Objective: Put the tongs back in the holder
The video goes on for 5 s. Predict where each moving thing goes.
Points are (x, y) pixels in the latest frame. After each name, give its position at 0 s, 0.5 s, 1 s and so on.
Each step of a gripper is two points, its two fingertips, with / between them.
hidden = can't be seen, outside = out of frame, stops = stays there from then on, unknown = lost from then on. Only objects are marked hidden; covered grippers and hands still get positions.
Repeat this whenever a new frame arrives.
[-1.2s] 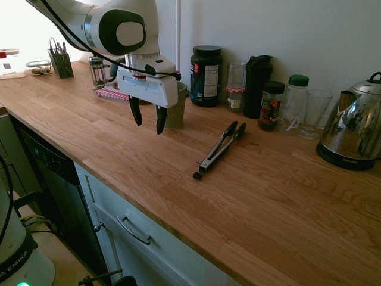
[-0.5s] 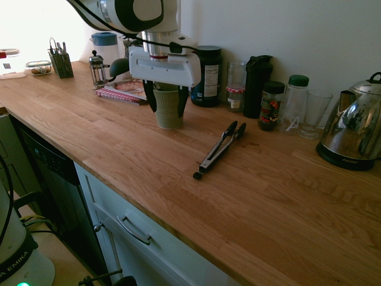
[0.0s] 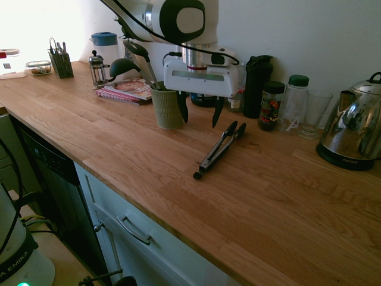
black and silver tongs: (221, 148) (221, 148) (221, 148) (221, 148) (221, 148) (221, 136) (221, 121) (212, 78) (187, 28) (180, 26) (184, 37)
gripper: (214, 125)/(189, 121) (224, 130)/(200, 126) (229, 134)/(206, 129) (232, 138)/(208, 132) (226, 139)/(213, 136) (224, 141)/(221, 140) (224, 137)/(224, 137) (218, 77)/(218, 77) (183, 7)/(183, 7) (186, 18)/(185, 18) (183, 31)/(183, 31)

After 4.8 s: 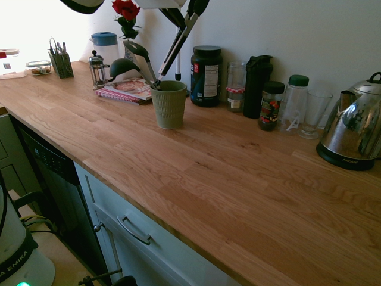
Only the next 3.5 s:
black and silver tongs: (183, 33) (185, 42) (189, 56) (188, 64) (187, 69) (187, 70) stops
green ribbed utensil holder: (168, 105) (168, 105) (168, 105) (168, 105) (167, 106) (165, 106) (163, 106) (161, 107)
gripper: (185, 28)/(185, 28) (185, 35)/(185, 35) (190, 47)/(190, 47) (189, 56)/(189, 56) (187, 64)/(187, 64) (184, 68)/(181, 68) (183, 63)/(176, 60) (166, 67)/(150, 64)

